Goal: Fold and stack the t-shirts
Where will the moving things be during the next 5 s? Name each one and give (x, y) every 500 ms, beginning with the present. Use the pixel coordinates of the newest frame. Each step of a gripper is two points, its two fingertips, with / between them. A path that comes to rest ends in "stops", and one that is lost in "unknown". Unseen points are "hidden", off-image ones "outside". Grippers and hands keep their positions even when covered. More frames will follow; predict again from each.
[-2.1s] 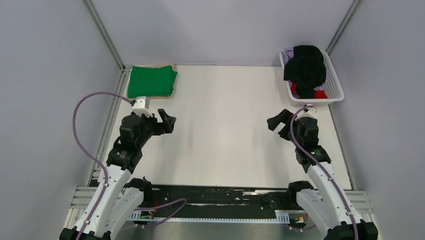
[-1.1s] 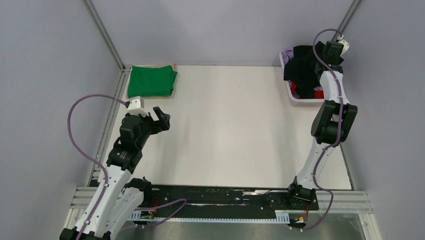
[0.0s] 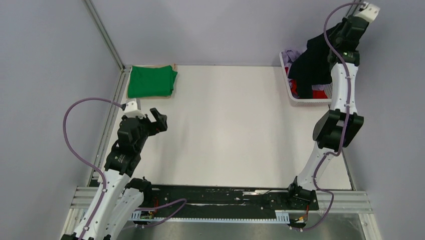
black t-shirt: (316, 62) (320, 43) (241, 87) (227, 133) (227, 133) (227, 133) (228, 133) (226, 133) (232, 123) (221, 106) (215, 109)
robot's left gripper: (147, 120)/(165, 115) (149, 120)/(167, 116) (149, 122)/(167, 117) (158, 125)/(174, 120) (180, 142)/(195, 140) (186, 154)/(200, 152) (197, 153)/(197, 153) (194, 151)/(194, 151) (181, 121)/(181, 121) (138, 85)/(138, 85) (79, 94)/(79, 94)
robot's right gripper: (342, 30)/(342, 30) outside (253, 48)/(253, 48) (263, 115)/(276, 122) (238, 115)/(253, 109) (221, 120)/(235, 111) (224, 120)/(236, 114) (234, 116)/(235, 115) (266, 86)/(266, 86) (304, 60)/(304, 60) (362, 59)/(362, 59)

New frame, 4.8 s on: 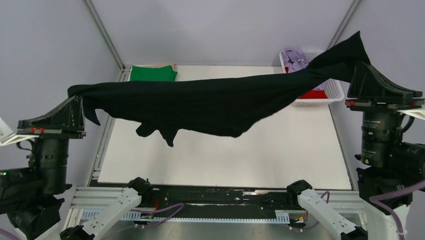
black t-shirt: (216, 99) (214, 129) (215, 136) (215, 138) (221, 134) (236, 126) (236, 126) (236, 126) (236, 126) (236, 125) (236, 122)
robot's left gripper: (82, 89)/(82, 89) (135, 93)/(135, 93) (142, 120)/(159, 112) (178, 129)/(192, 123) (197, 127)/(210, 123) (202, 136)/(217, 134) (169, 140)/(186, 135) (159, 149)/(176, 142) (158, 152)/(175, 144) stops
robot's right gripper: (358, 57)/(359, 57) (306, 60)/(307, 60) (268, 87)/(287, 91) (231, 133)/(248, 134) (236, 127)/(252, 133) (253, 108)/(268, 115) (241, 116)/(260, 117) (223, 174)/(240, 168) (229, 179)/(242, 175) (237, 176)/(241, 175) (238, 165)/(238, 165)

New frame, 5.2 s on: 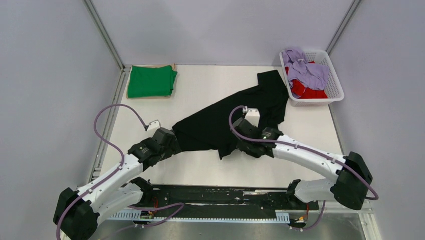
black t-shirt: (236, 121) (239, 119) (241, 119) (244, 118) (245, 118) (246, 116) (236, 106) (225, 107) (224, 123) (219, 134) (218, 143)
robot's left gripper: (160, 155)/(178, 148) (166, 155)/(180, 148) (169, 151)/(181, 146) (173, 145)/(185, 141) (175, 143)/(186, 139) (181, 136)/(181, 136) (166, 95)/(166, 95) (106, 64)/(106, 64) (77, 66)/(77, 66) (149, 79)/(149, 79) (153, 89)/(170, 84)
robot's right gripper: (241, 143)/(241, 143) (268, 117)/(268, 117) (273, 115)/(273, 116) (285, 112)/(286, 112) (290, 112)/(291, 112) (292, 111)/(292, 112) (302, 83)/(302, 83) (326, 54)/(327, 54) (361, 57)/(362, 57) (285, 57)/(285, 58) (256, 73)/(274, 75)

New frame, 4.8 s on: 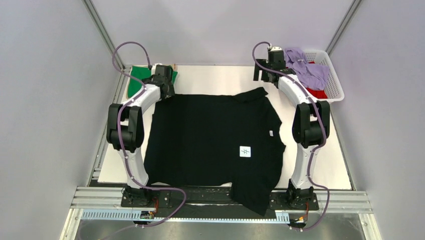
black t-shirt: (218, 143) (218, 143) (218, 143) (218, 143) (218, 142) (218, 142) (218, 142) (218, 142) (218, 142) (220, 138) (225, 125)
robot's left gripper: (151, 96)/(167, 93) (163, 99)/(179, 94) (176, 125)/(191, 121) (176, 125)/(191, 121) (174, 126)/(189, 121) (176, 124)/(191, 119) (176, 122)/(191, 117) (175, 123)/(190, 118) (177, 120)/(193, 115) (181, 114)/(196, 109) (185, 103)/(199, 98)
robot's right gripper: (258, 76)/(275, 77) (251, 84)/(268, 89) (238, 98)/(252, 103) (231, 92)/(245, 97) (227, 71)/(241, 74) (237, 76)/(253, 79) (249, 98)/(264, 104) (256, 103)/(271, 111) (253, 105)/(270, 111) (248, 110)/(265, 114) (254, 91)/(269, 96)

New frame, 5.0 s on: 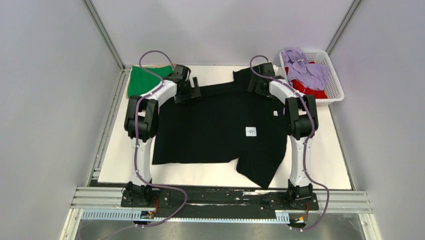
robot's left gripper: (185, 102)/(199, 98) (183, 104)/(198, 101) (156, 143)/(174, 135) (152, 161)/(165, 152) (158, 159)/(167, 151) (159, 149)/(162, 146) (161, 143)/(161, 143) (161, 143)/(161, 143) (160, 148)/(160, 148) stops
robot's right gripper: (254, 91)/(269, 96) (254, 91)/(272, 95) (268, 115)/(286, 125) (267, 117)/(284, 127) (265, 118)/(282, 128) (264, 118)/(282, 127) (265, 118)/(283, 127) (257, 129)/(275, 136) (243, 165)/(260, 165) (253, 172)/(264, 172) (256, 177)/(256, 177)

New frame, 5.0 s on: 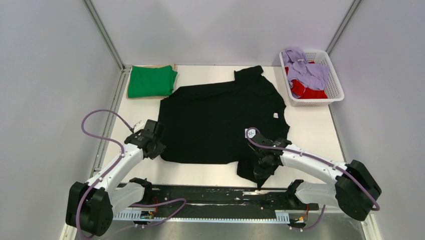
robot's left gripper: (159, 152)/(159, 152) (155, 160)/(155, 160) (161, 150)/(161, 150) (163, 133)/(163, 133) (160, 123)/(160, 123) (156, 123)/(168, 113) (163, 112)/(177, 102) (174, 119)/(187, 110) (166, 107)/(180, 99) (178, 121)/(193, 116) (176, 132)/(192, 127)
robot's right gripper: (256, 179)/(257, 179) (257, 193)/(258, 193) (254, 170)/(254, 170) (257, 138)/(258, 138) (258, 124)/(258, 124) (255, 108)/(263, 110) (248, 113)/(265, 117) (243, 125)/(259, 129) (244, 123)/(260, 128) (244, 123)/(260, 127) (244, 128)/(261, 133)

